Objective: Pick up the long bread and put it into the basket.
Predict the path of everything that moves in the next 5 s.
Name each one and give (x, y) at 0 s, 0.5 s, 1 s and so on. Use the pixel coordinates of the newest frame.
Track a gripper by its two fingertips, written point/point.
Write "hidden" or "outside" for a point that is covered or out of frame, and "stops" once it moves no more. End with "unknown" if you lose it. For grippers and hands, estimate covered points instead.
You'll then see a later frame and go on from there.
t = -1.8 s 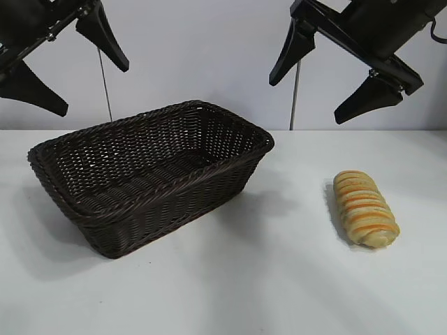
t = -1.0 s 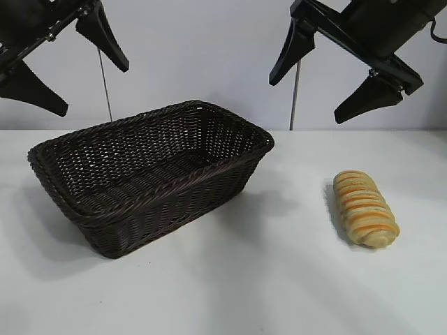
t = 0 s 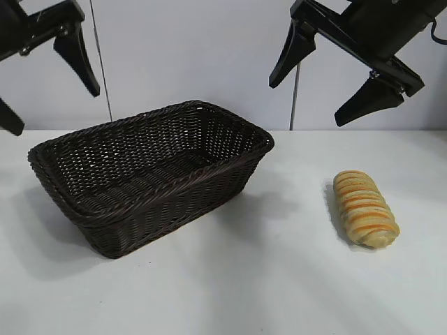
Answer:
dark wicker basket: (149, 176) (149, 176) (151, 176) (167, 177) (166, 165) (180, 191) (201, 199) stops
left gripper: (20, 133)/(97, 94) (32, 172)/(92, 143) (44, 207)/(86, 187) (63, 187)/(76, 186) (68, 157)/(80, 158) (83, 167)/(95, 170) (101, 184)/(112, 186) (80, 191)/(135, 177) (32, 110)/(101, 103) outside outside
right gripper: (272, 87)/(337, 124) (272, 88)/(338, 125) (273, 89)/(339, 126) (273, 89)/(339, 126) (273, 90)/(339, 127) (274, 92)/(340, 128) (274, 93)/(340, 129) (274, 93)/(341, 129) (275, 95)/(342, 130) (278, 98)/(346, 130) (282, 101)/(350, 131)

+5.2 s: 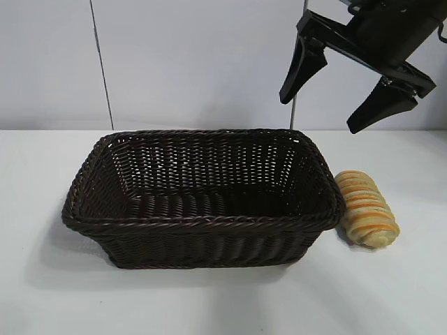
long striped bread: (365, 209) (365, 209) (365, 209) (365, 209) (365, 209) (365, 209) (363, 208) (375, 187) (381, 123) (306, 95) (237, 127)
right gripper: (284, 103)/(351, 131) (284, 103)/(352, 132) (284, 103)/(352, 132) (290, 109)/(359, 133) (334, 142)/(406, 144) (341, 191)/(405, 191) (354, 205)/(369, 203) (369, 184)/(379, 182) (376, 118)/(386, 117) (302, 94)/(314, 89) (239, 131)/(250, 122)

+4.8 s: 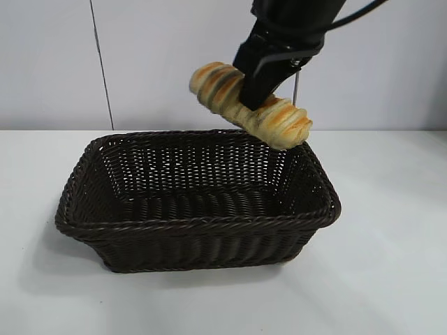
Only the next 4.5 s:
long striped bread: (250, 105) (218, 160) (208, 181) (205, 188) stops
right gripper: (250, 109)/(261, 100) (222, 164)/(234, 156) (211, 186)/(224, 178) (188, 138)/(224, 115) (232, 40)/(291, 28) outside outside outside outside outside

